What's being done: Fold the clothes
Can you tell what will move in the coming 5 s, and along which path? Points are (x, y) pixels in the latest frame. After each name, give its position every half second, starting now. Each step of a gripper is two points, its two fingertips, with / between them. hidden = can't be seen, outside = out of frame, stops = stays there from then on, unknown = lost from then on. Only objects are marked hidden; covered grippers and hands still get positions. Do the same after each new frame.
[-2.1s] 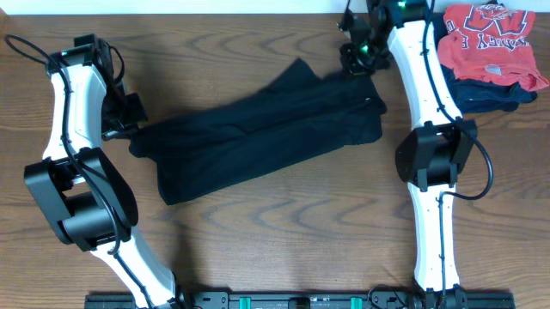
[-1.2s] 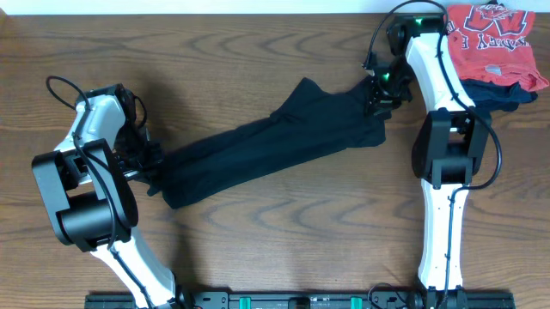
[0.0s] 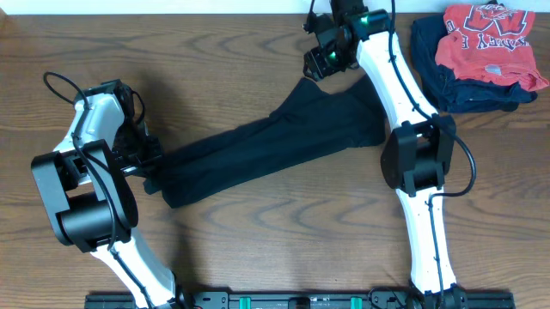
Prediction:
black garment: (275, 141) (275, 141) (275, 141) (273, 139) (267, 128) (266, 120) (261, 129) (265, 137) (269, 140) stops
robot's left gripper: (152, 176)/(153, 176) (152, 175)/(153, 175) (151, 173)/(152, 172) (151, 166)/(151, 165) (136, 124)/(137, 123) (130, 112)/(132, 112) (134, 127)/(135, 127) (152, 154)/(153, 153) (156, 166)/(165, 163) (138, 165)/(174, 155) (151, 176)/(187, 168)
robot's right gripper: (306, 73)/(323, 66) (303, 82)/(319, 74) (300, 86)/(307, 82) (302, 81)/(302, 81) (298, 33)/(298, 33) (332, 13)/(332, 13) (366, 52)/(366, 52) (369, 87)/(369, 87) (373, 107)/(381, 106) (368, 82)/(401, 78) (363, 77)/(397, 71)

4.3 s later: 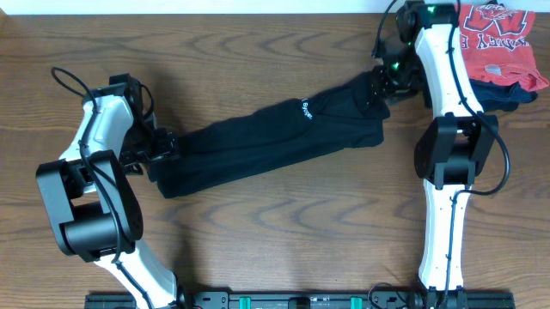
black garment: (270, 141) (272, 140) (274, 139) (271, 139) (250, 143) (253, 140) (262, 139) (265, 139) (266, 139) (262, 140) (257, 141)
robot's left gripper: (143, 172)/(176, 163) (146, 168)/(182, 160) (156, 182)/(190, 174) (170, 172)/(171, 172) (131, 172)/(132, 172) (169, 147)/(171, 147) (218, 136)/(220, 136) (209, 136)/(245, 133) (196, 117)/(238, 115) (175, 138)/(221, 136) (173, 145)/(219, 144)
robot's right gripper: (371, 100)/(391, 98) (367, 77)/(401, 71) (363, 77)/(396, 71) (363, 76)/(396, 70) (349, 81)/(381, 73) (344, 83)/(375, 74) (344, 83)/(375, 75) (344, 83)/(375, 75) (339, 95)/(373, 88) (317, 112)/(343, 112) (309, 116)/(327, 119)

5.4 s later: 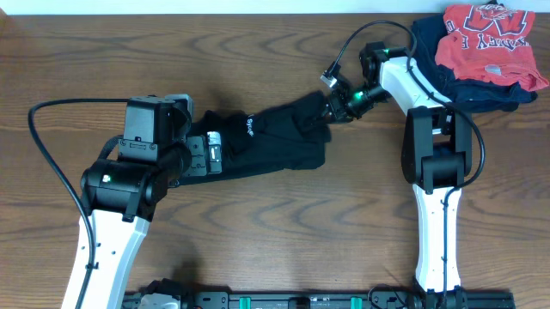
black garment: (253, 142) (276, 135) (304, 122) (297, 124) (281, 132) (279, 136) (279, 136) (279, 136) (284, 132) (318, 115) (339, 105)
robot's left gripper: (173, 146)/(219, 145) (170, 146)/(217, 144) (159, 145)/(206, 144) (97, 149)/(148, 140) (82, 154)/(132, 137) (82, 154)/(132, 137) (90, 152)/(139, 135) (121, 152)/(165, 138) stops
robot's right gripper: (313, 121)/(315, 121) (340, 112)/(340, 112) (374, 88)/(374, 88) (298, 96)/(298, 96) (249, 119)/(249, 119) (230, 163)/(247, 148) (233, 143)/(255, 124) (262, 125)/(287, 106) (280, 159)/(304, 143) (330, 125)/(356, 115) (310, 89)/(338, 75)

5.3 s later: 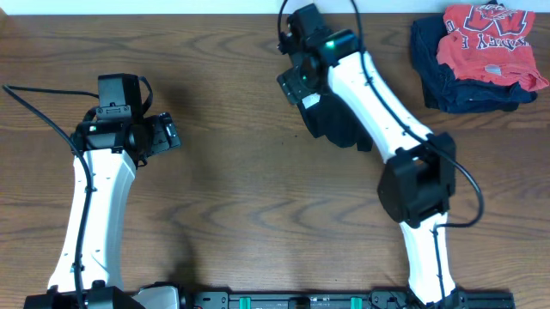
black garment: (339, 105) (341, 104) (364, 65) (388, 26) (453, 5) (474, 3) (469, 10) (474, 31) (476, 36) stops
robot's left gripper: (122, 148)/(165, 135) (122, 148)/(166, 135) (122, 148)/(165, 135) (121, 147)/(165, 133) (121, 145)/(165, 132) (120, 135)/(163, 121) stops
robot's right gripper: (289, 94)/(316, 80) (301, 111)/(323, 102) (325, 106)/(325, 106) (376, 33)/(376, 32) outside outside (494, 6)/(494, 6) (496, 75)/(508, 33) (487, 50)/outside (406, 40)/outside (352, 55)/outside

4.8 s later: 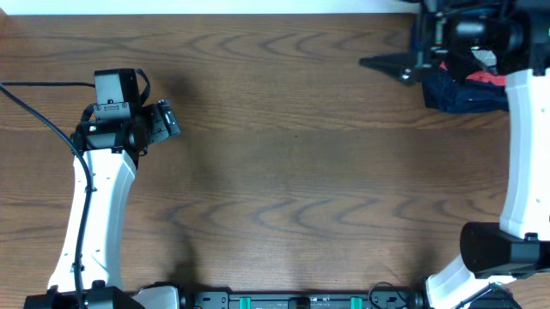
robot's left gripper: (121, 132)/(165, 119) (121, 132)/(165, 119) (121, 132)/(165, 119) (121, 132)/(165, 119) (121, 132)/(165, 119) (121, 132)/(165, 119) (121, 132)/(165, 119) (121, 132)/(165, 119) (127, 114)/(175, 109) (135, 154)/(184, 155) (145, 169)/(191, 169)
robot's right gripper: (359, 59)/outside (365, 6)/outside outside (398, 113)/(451, 105) (394, 161)/(443, 155) (394, 174)/(441, 168) stops

